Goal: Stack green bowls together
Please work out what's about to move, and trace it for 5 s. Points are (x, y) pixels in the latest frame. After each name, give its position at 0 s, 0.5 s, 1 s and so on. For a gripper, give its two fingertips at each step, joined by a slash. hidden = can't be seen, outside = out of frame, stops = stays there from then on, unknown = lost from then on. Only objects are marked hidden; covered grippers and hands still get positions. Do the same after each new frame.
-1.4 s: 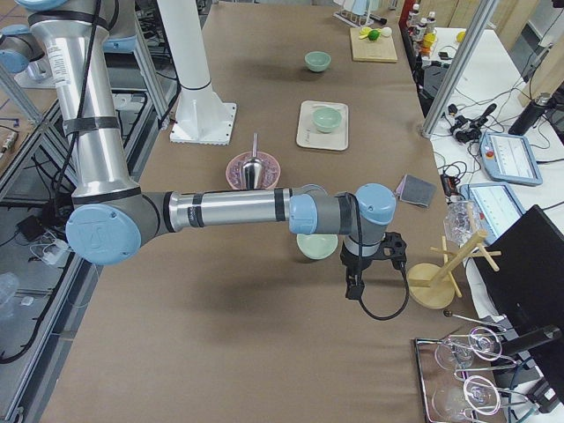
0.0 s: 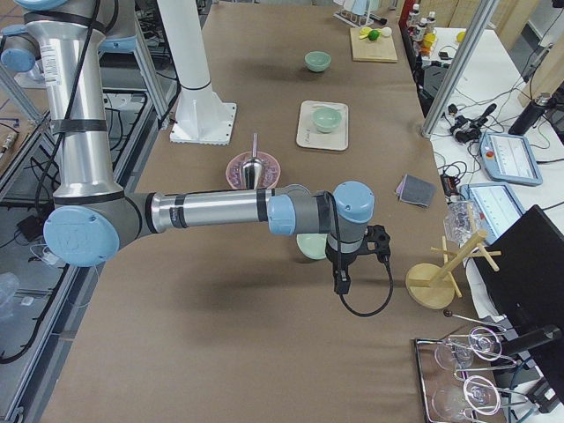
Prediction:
green bowl: (317, 243) (317, 243) (317, 243) (317, 243) (317, 243) (317, 243) (317, 243) (323, 232) (343, 193) (355, 161) (351, 140)
robot's left gripper: outside outside outside outside outside/(320, 1) outside/(321, 1) outside/(321, 2) outside/(323, 5) (326, 24)/(326, 31) (322, 49)/(322, 57) (322, 58)/(322, 60)
robot's right gripper: (334, 259)/(339, 289) (333, 257)/(338, 287) (323, 266)/(329, 296) (329, 243)/(331, 269) (325, 236)/(326, 259) (321, 244)/(321, 265) (318, 252)/(318, 266) (319, 254)/(319, 256) (339, 217)/(339, 218) (350, 164)/(350, 165) (347, 147)/(347, 148)

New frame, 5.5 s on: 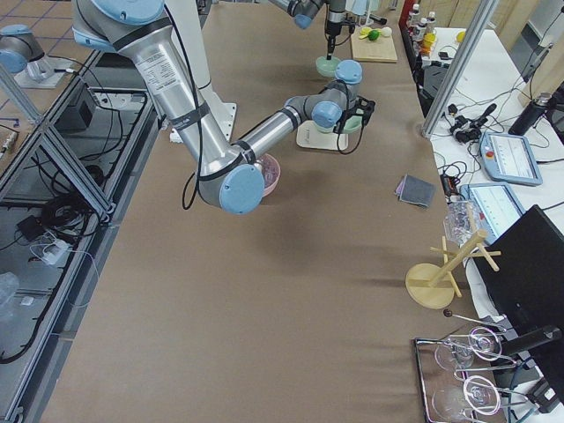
green bowl: (346, 122) (333, 109) (329, 112) stops
green bowl: (329, 66) (333, 68) (334, 67) (334, 68) (334, 73) (334, 78) (332, 101) (330, 104) (327, 103) (326, 104) (326, 107)
robot's left gripper: (328, 61)/(328, 61) (332, 63)/(332, 64) (331, 62)/(331, 63) (331, 61)/(331, 62) (331, 61)/(331, 61) (333, 73)/(333, 73) (330, 96)/(330, 96) (327, 101)/(327, 101) (324, 98)/(324, 98) stops
robot's right gripper: (340, 132)/(340, 132) (332, 117)/(331, 118) (329, 118)/(329, 119) (328, 119)/(327, 119) (330, 115)/(327, 121) (347, 113)/(338, 130) (361, 144)/(354, 165) (361, 162)/(356, 184) (362, 164)/(358, 187) stops

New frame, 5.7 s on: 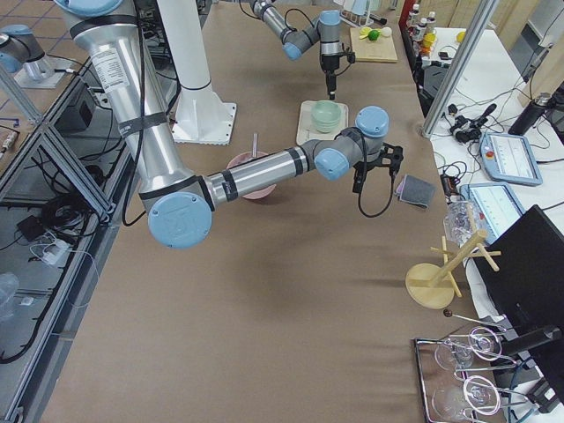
robot's left gripper: (330, 97)/(332, 101) (334, 80)/(337, 84) (337, 46)/(336, 52) (336, 14)/(330, 22) outside/(324, 4) outside/(317, 1) outside/(316, 2) outside/(316, 2) outside/(316, 1) outside outside
robot's right gripper: (363, 167)/(358, 190) (365, 174)/(362, 198) (372, 195)/(373, 221) (367, 218)/(371, 245) (357, 231)/(363, 259) (354, 234)/(361, 262) (347, 242)/(353, 271) (341, 246)/(346, 275) (341, 246)/(346, 275) (337, 250)/(341, 280) (332, 255)/(336, 285)

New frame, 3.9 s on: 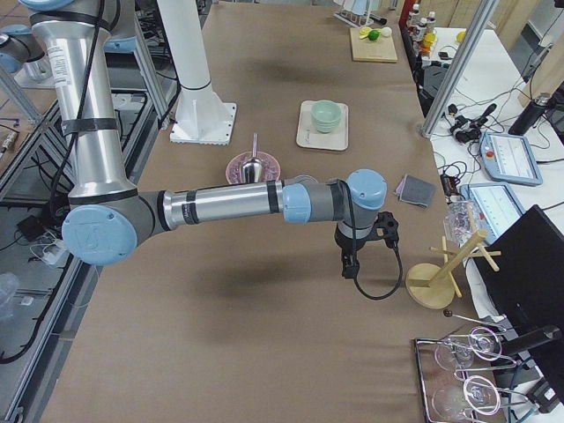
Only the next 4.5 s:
robot's right gripper: (341, 245)/(346, 275) (337, 250)/(341, 280) (333, 254)/(337, 285) (330, 256)/(333, 286) (328, 257)/(330, 287) (328, 255)/(331, 285) (326, 257)/(329, 287) (322, 264)/(326, 295) (313, 272)/(318, 303) (314, 272)/(319, 303)

